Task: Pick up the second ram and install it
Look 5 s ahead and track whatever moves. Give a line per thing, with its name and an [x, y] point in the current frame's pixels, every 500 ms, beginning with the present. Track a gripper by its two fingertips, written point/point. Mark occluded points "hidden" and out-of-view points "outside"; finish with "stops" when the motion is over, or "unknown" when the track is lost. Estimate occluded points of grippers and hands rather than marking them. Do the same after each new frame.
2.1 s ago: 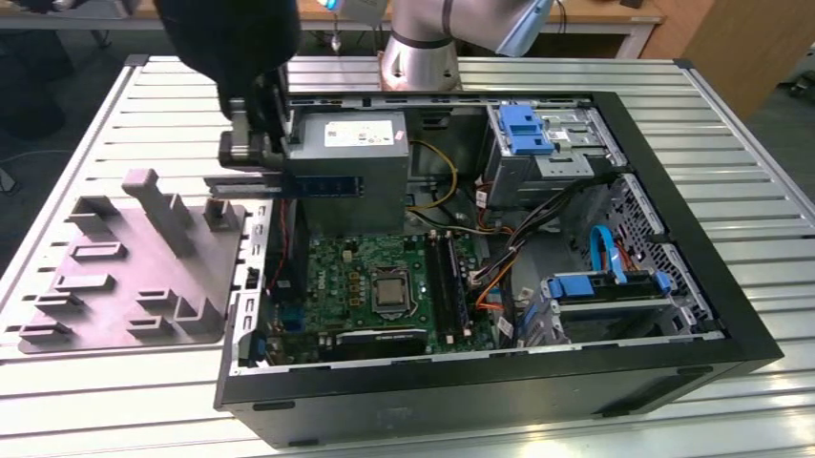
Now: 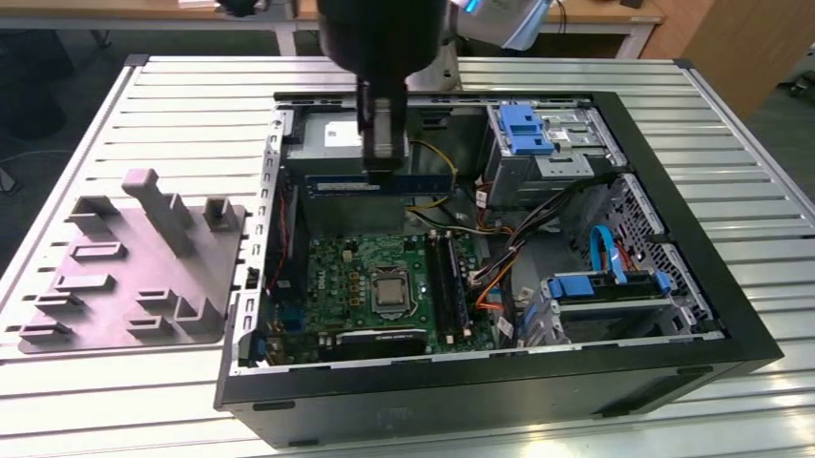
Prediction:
blue RAM stick: [379, 186] [391, 188] [402, 191] [413, 194] [422, 196] stops
gripper: [381, 188]/[381, 189] [405, 188]/[405, 189] [421, 187]/[421, 189] [421, 193]/[422, 195] [421, 200]/[421, 201] stops

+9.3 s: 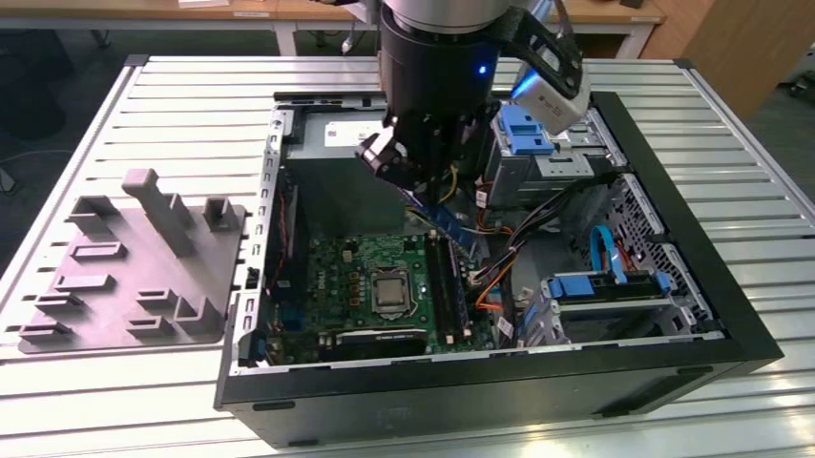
blue RAM stick: [430, 211] [430, 212] [430, 213] [430, 214] [430, 215] [430, 216] [430, 217] [430, 218] [430, 221] [430, 225] [433, 230]
gripper: [428, 207]/[427, 207] [429, 207]/[427, 208] [429, 208]/[428, 208] [430, 209]/[428, 209] [430, 209]/[429, 210] [431, 210]/[429, 210] [431, 211]/[430, 211] [431, 211]/[430, 211] [430, 211]/[429, 211] [430, 218]/[429, 218] [433, 222]/[431, 222]

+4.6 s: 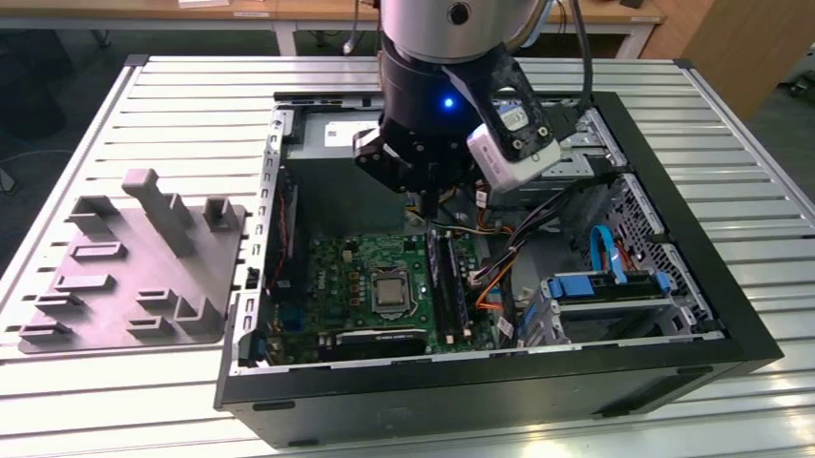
blue RAM stick: [430, 226] [434, 231] [439, 236] [446, 240] [446, 245] [446, 249] [444, 254] [443, 257] [443, 260] stops
gripper: [430, 219]/[429, 219] [433, 223]/[432, 223] [441, 226]/[440, 226] [445, 231]/[444, 231] [446, 236]/[445, 236] [445, 241]/[444, 241] [444, 246]/[443, 246] [444, 250]/[442, 250] [443, 253]/[442, 253] [442, 257]/[441, 257] [441, 264]/[440, 264]

